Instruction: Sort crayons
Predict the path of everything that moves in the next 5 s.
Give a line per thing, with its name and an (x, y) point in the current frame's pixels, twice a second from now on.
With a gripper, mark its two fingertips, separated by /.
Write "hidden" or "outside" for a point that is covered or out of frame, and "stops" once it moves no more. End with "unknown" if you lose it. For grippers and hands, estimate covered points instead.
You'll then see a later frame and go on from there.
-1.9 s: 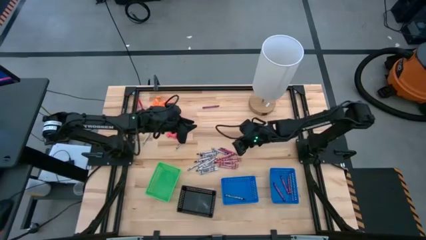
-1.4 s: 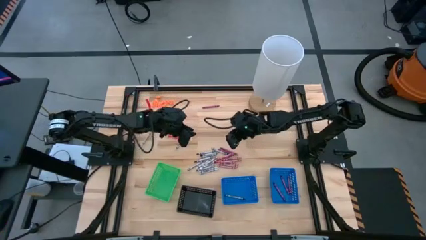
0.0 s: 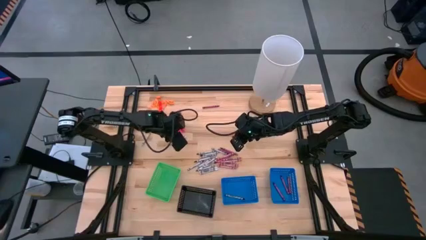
white crayon: (181, 143) (181, 143) (181, 143) (181, 143) (181, 143) (181, 143) hidden hidden hidden hidden (198, 198)
robot's left gripper: (178, 132)/(181, 136) (176, 129)/(180, 133) (178, 135)/(181, 138) (177, 143)/(181, 146) (176, 144)/(180, 148) (176, 147)/(177, 148) (181, 143)/(182, 143) (194, 167)/(194, 167) (188, 192)/(188, 193) (192, 202)/(192, 203) (191, 180)/(192, 186)
robot's right gripper: (233, 137)/(236, 135) (234, 139)/(237, 136) (232, 140)/(234, 137) (230, 139)/(232, 137) (228, 139)/(230, 137) (227, 139)/(229, 136) (232, 141)/(235, 138) (255, 141)/(259, 139) (255, 145)/(259, 143) (253, 145)/(256, 143) (250, 144)/(253, 142)

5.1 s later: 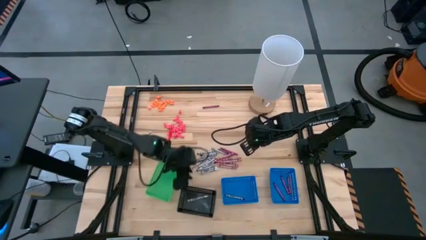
white crayon: hidden (146, 139) (146, 139) (146, 139) (146, 139) (146, 139) hidden hidden hidden (199, 200) (200, 201)
robot's left gripper: (192, 172)/(192, 178) (199, 142)/(201, 147) (183, 134)/(185, 139) (155, 128)/(159, 132) (145, 135)/(150, 138) (151, 137)/(154, 138) (159, 136)/(159, 136) (174, 136)/(174, 137) (187, 170)/(187, 170) (200, 198)/(200, 198) (199, 187)/(199, 195)
robot's right gripper: (248, 143)/(251, 141) (246, 138)/(250, 136) (247, 137)/(251, 134) (244, 135)/(247, 132) (241, 136)/(244, 134) (238, 137)/(241, 134) (238, 137)/(241, 135) (240, 137)/(243, 134) (243, 136)/(246, 134) stops

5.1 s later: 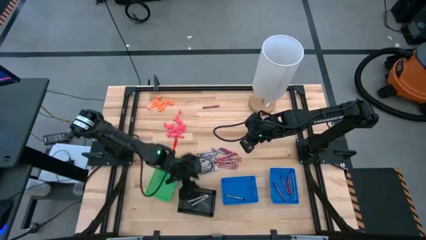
purple crayon: (211, 107) (211, 107) (211, 107) (211, 107) (211, 107) (210, 107) (212, 109) (224, 113) (236, 115) (244, 105) (245, 104)
robot's left gripper: (199, 177)/(199, 185) (198, 148)/(199, 155) (203, 118)/(206, 124) (208, 105)/(209, 111) (208, 106)/(209, 111) (207, 110)/(207, 110) (208, 106)/(208, 106) (219, 119)/(219, 119) (235, 113)/(235, 113) (240, 105)/(240, 105) (241, 110)/(241, 110)
robot's right gripper: (244, 138)/(247, 135) (243, 136)/(246, 134) (240, 134)/(243, 131) (239, 131)/(242, 129) (239, 130)/(242, 129) (239, 130)/(242, 129) (240, 132)/(244, 130) (246, 125)/(250, 123) (243, 115)/(247, 113) (243, 104)/(248, 99) (240, 103)/(244, 98)

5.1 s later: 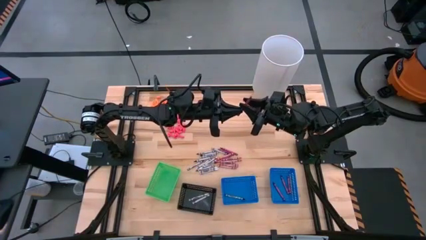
purple crayon: (246, 104) (245, 105) (254, 141) (273, 168) (285, 183) stops
robot's left gripper: (241, 110)/(241, 110) (240, 110)/(240, 114) (224, 126)/(226, 133) (222, 127)/(224, 133) (218, 130)/(221, 137) (203, 147)/(204, 154) (203, 144)/(204, 152) (205, 145)/(206, 152) (207, 147)/(208, 153) (205, 149)/(206, 154) (202, 145)/(203, 150)
robot's right gripper: (240, 103)/(244, 99) (241, 104)/(242, 103) (249, 139)/(250, 138) (274, 179)/(275, 178) (281, 186)/(284, 184) (272, 172)/(275, 170) (253, 148)/(256, 146) (250, 145)/(253, 143) stops

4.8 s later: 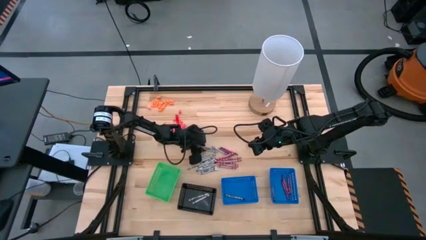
gray crayon: (206, 149) (205, 149) (204, 148) (202, 147) (201, 146) (201, 144) (200, 150) (197, 162) (204, 171) (217, 178) (230, 186)
robot's left gripper: (203, 145)/(204, 150) (202, 145)/(202, 150) (205, 143)/(205, 148) (204, 143)/(204, 148) (202, 144)/(202, 148) (201, 145)/(201, 145) (205, 143)/(205, 143) (201, 161)/(201, 161) (196, 183)/(196, 183) (211, 183)/(211, 184) (237, 186)/(237, 187)
robot's right gripper: (248, 145)/(251, 144) (248, 145)/(251, 144) (246, 144)/(249, 143) (245, 144)/(247, 142) (245, 143)/(247, 142) (245, 144)/(247, 142) (244, 143)/(247, 141) (243, 140)/(245, 139) stops

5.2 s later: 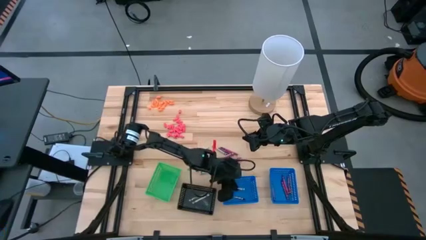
gray crayon: hidden hidden hidden (206, 158) (206, 158) hidden (227, 176) (235, 181) (240, 183) stops
robot's left gripper: (237, 187)/(237, 190) (226, 165)/(226, 172) (202, 144)/(204, 149) (203, 146)/(205, 151) (201, 148)/(203, 151) (207, 152)/(207, 152) (224, 170)/(224, 171) (242, 182)/(242, 183) (232, 167)/(232, 175) (216, 147)/(215, 153) (224, 143)/(223, 149)

